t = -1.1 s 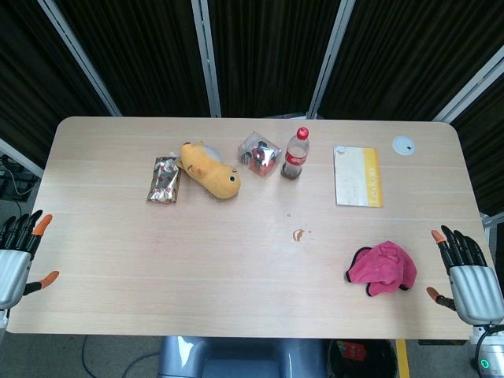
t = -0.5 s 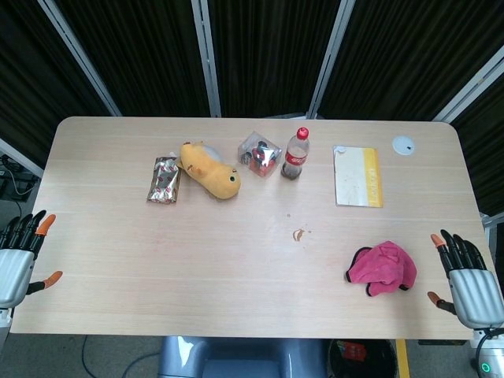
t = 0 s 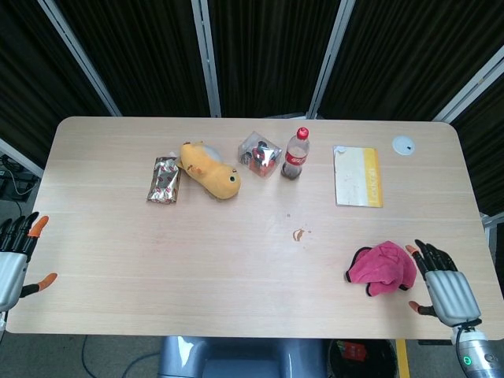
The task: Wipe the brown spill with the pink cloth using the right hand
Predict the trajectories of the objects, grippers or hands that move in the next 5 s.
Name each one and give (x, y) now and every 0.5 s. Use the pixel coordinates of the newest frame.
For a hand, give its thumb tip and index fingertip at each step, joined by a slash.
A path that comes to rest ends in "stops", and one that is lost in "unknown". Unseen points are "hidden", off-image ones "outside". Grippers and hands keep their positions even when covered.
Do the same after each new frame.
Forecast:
pink cloth: (382, 269) (382, 269) (382, 269) (377, 268) (362, 264) (343, 252) (321, 244) (292, 243) (270, 246) (287, 231) (314, 224)
left robot hand: (56, 274)/(47, 217) (53, 275)/(43, 218) (53, 276)/(42, 218) (53, 276)/(42, 218) (53, 276)/(41, 218) (53, 277)/(41, 219) (53, 277)/(42, 220) (52, 278)/(41, 220) (52, 278)/(40, 220) stops
right robot hand: (409, 302)/(406, 246) (400, 291)/(395, 246) (394, 289)/(394, 247) (384, 288)/(385, 252) (370, 276)/(370, 250) (351, 262)/(351, 237) (327, 253)/(326, 229) (297, 254)/(296, 231) (277, 256)/(275, 233) (293, 237)/(291, 214) (323, 228)/(324, 206)

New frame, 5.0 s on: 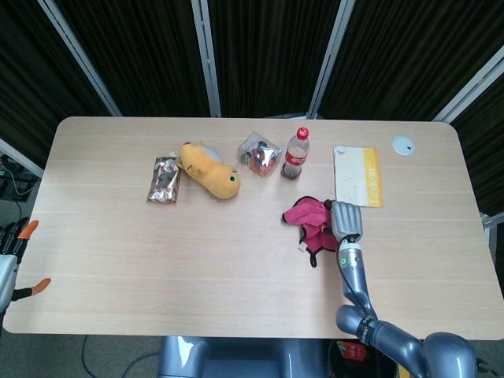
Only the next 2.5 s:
pink cloth: (314, 224) (346, 223) (370, 225) (375, 233) (365, 235) (363, 235)
left robot hand: (50, 279)/(37, 221) (52, 279)/(40, 221) (54, 280)/(41, 222) (56, 279)/(43, 222) (58, 279)/(47, 221) (61, 283)/(52, 225)
right robot hand: (323, 228)/(324, 206) (353, 228)/(357, 205) (377, 232)/(382, 207) (390, 240)/(398, 208) (400, 242)/(418, 193) (419, 278)/(427, 222)

